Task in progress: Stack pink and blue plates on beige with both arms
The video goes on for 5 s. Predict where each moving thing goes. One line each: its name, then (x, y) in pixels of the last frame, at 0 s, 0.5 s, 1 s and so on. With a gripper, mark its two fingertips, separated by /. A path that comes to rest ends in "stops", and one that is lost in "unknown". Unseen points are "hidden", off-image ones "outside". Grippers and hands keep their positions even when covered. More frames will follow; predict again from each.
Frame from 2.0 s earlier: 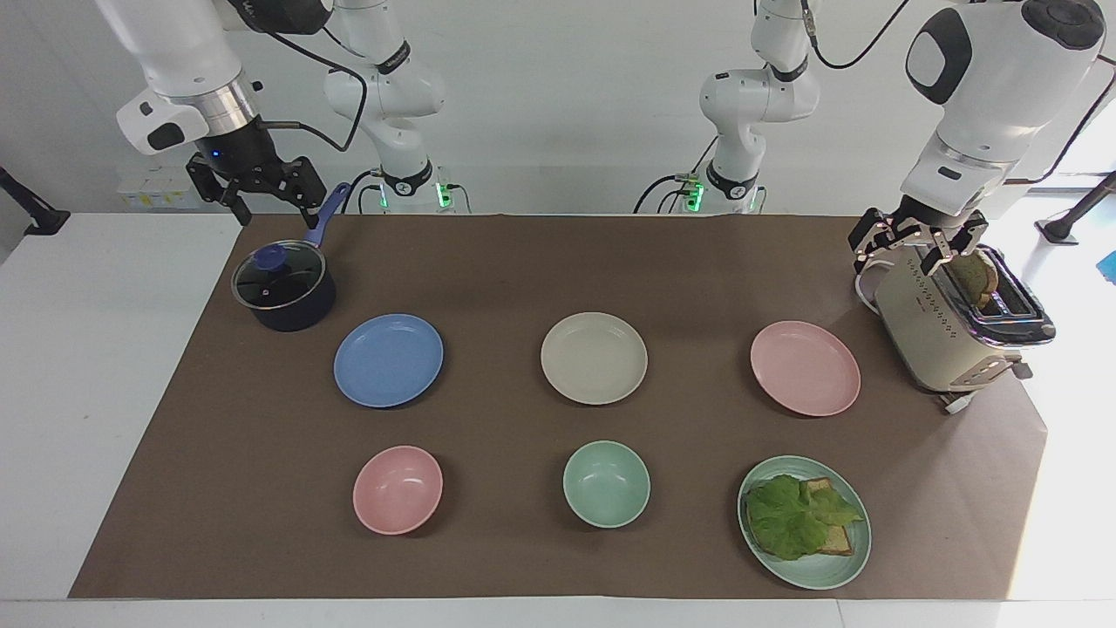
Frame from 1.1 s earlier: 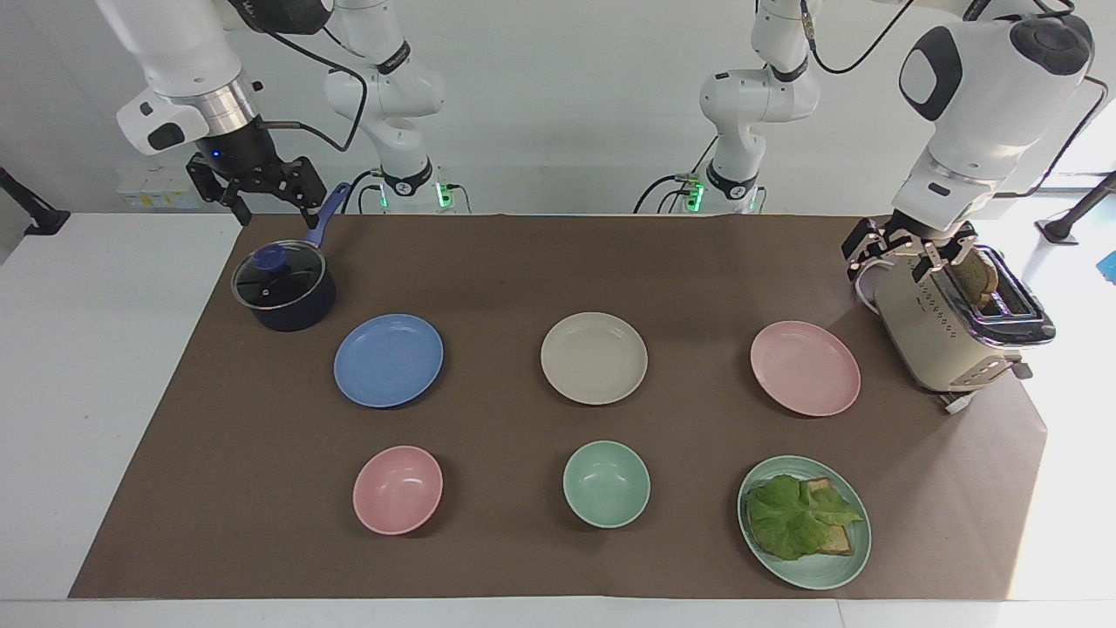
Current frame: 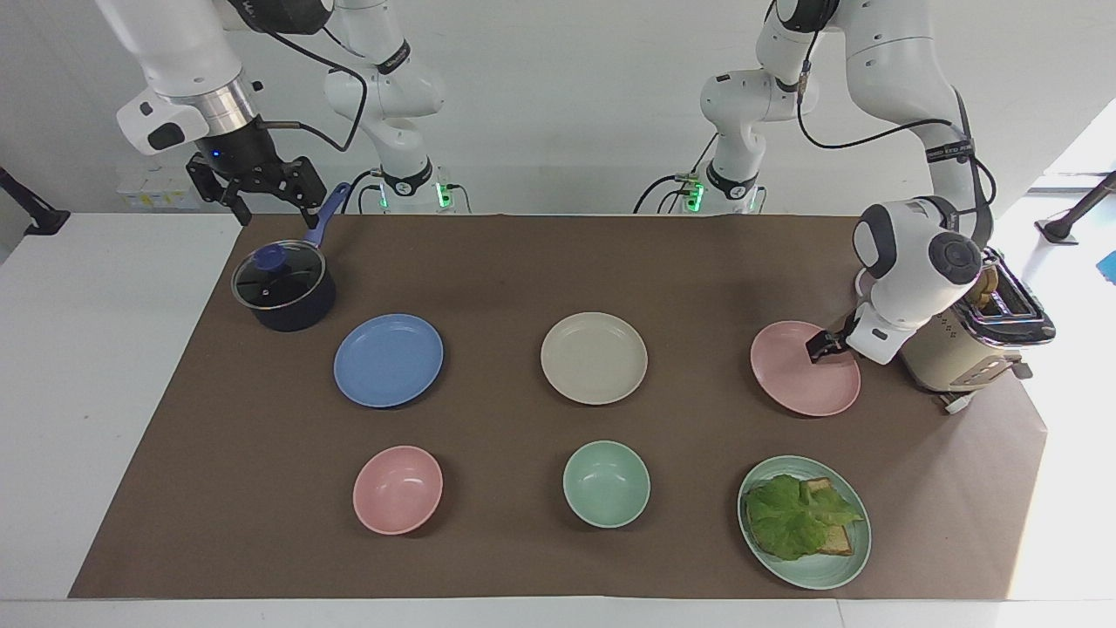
pink plate: (806, 368) (806, 368) (791, 365) (752, 349) (669, 353) (606, 356) (595, 356) stops
robot's left gripper: (815, 359)/(859, 353) (813, 358)/(846, 353) (835, 349)/(840, 349) (822, 325)/(825, 324) (705, 331)/(707, 330) (653, 340)/(655, 339) (638, 344)/(667, 341) (768, 362)/(820, 362) (857, 304)/(916, 305) (858, 296)/(918, 297) (858, 295)/(917, 297)
robot's right gripper: (249, 221)/(311, 224) (249, 221)/(311, 224) (249, 221)/(311, 224) (248, 221)/(311, 224) (248, 221)/(311, 224) (248, 221)/(311, 224) (248, 221)/(311, 224) (248, 221)/(311, 224) (245, 224)/(308, 227) (254, 256)/(315, 260) (286, 311)/(340, 315)

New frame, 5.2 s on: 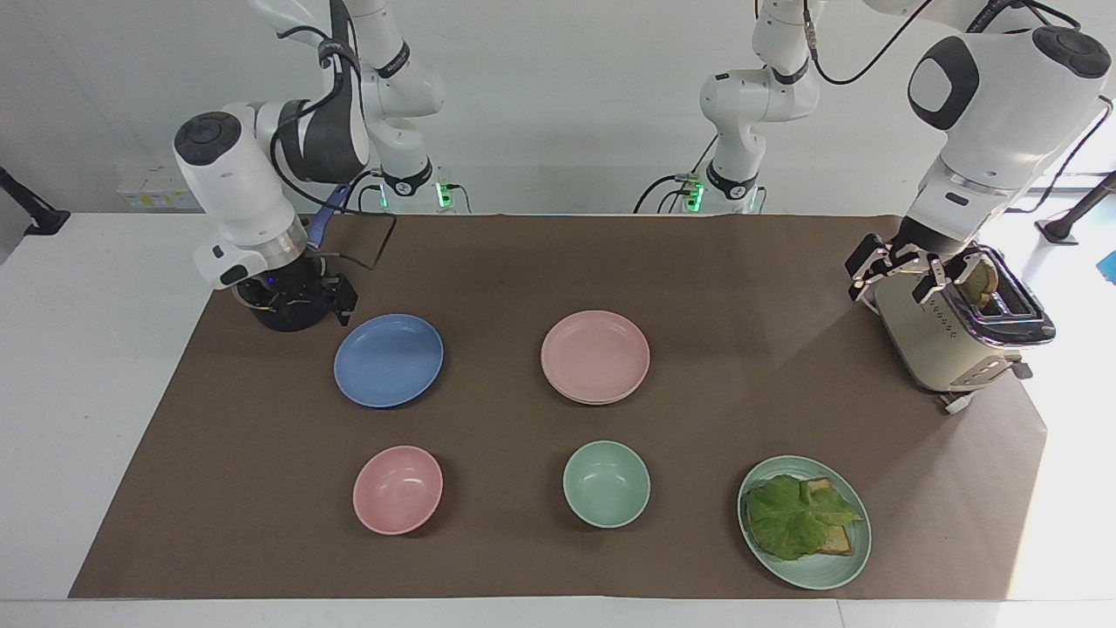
blue plate: (389, 359) (389, 359) (389, 359) (390, 361) (408, 366) (473, 327) (528, 315) (566, 326) (586, 337) (593, 344) (593, 347)
robot's right gripper: (295, 329)/(348, 332) (315, 356)/(363, 359) (315, 365)/(360, 366) (336, 368)/(350, 368) (348, 365)/(350, 365) (407, 333)/(410, 333) (475, 321)/(478, 320) (516, 334)/(518, 334) (537, 347)/(539, 346) (534, 354)/(550, 350) (476, 370)/(521, 360)

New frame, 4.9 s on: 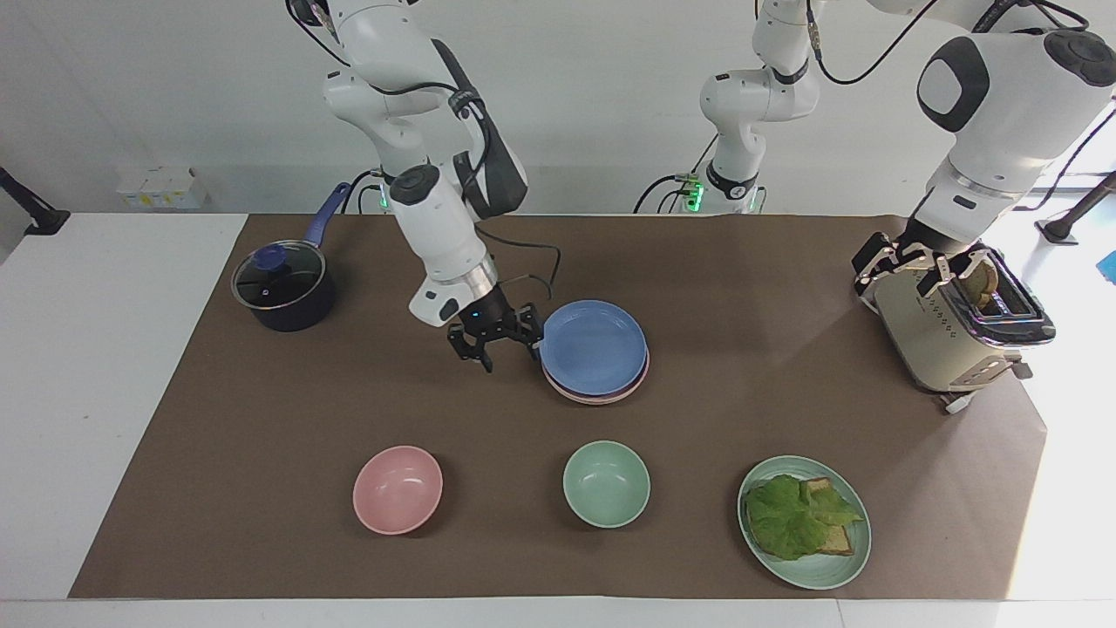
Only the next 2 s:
robot's right gripper: (494, 368)/(534, 358) (356, 336)/(408, 328) (270, 276)/(331, 274) (257, 265)/(321, 262) (257, 246)/(320, 248)

